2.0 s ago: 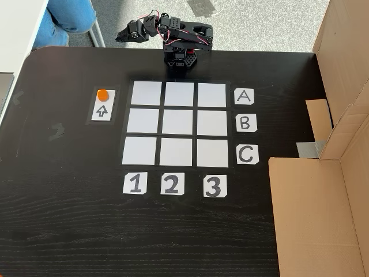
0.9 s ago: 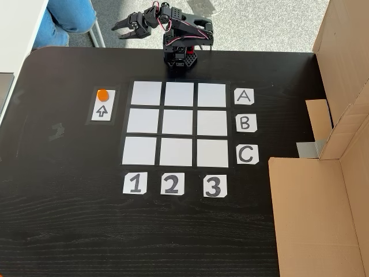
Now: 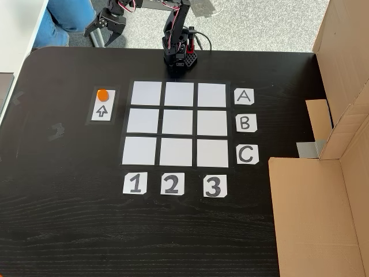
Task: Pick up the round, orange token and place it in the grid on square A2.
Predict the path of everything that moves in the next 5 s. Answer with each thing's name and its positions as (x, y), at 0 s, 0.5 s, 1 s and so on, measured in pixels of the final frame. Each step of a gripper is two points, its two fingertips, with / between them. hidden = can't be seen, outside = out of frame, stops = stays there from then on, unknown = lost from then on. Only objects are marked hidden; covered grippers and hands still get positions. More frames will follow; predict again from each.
round orange token: (103, 95) (103, 95) (103, 95) (103, 95) (103, 95) (103, 95) (100, 87) (107, 79) (122, 74) (138, 69) (158, 76)
gripper: (104, 46)/(89, 40) (106, 68)/(86, 66) (113, 82)/(89, 81) (114, 94)/(91, 94) (114, 97)/(91, 96) (110, 97)/(103, 96) (107, 89)/(100, 91) (106, 75)/(102, 78) (117, 69)/(117, 73) (136, 69)/(140, 73) (155, 78)/(161, 81)

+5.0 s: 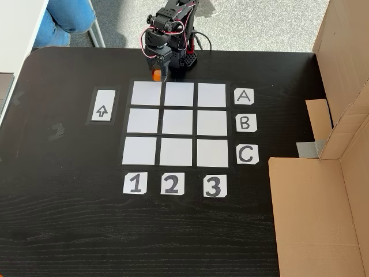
round orange token: (158, 76) (167, 88) (171, 87) stops
gripper: (155, 78)/(161, 81) (165, 90)/(170, 91) (169, 89)/(175, 90) (168, 89)/(181, 93) (165, 92)/(185, 100) (143, 106)/(153, 119) (100, 77)/(93, 76) (76, 25)/(75, 24) (95, 18)/(94, 17) (111, 27)/(111, 27) (114, 29)/(114, 29)

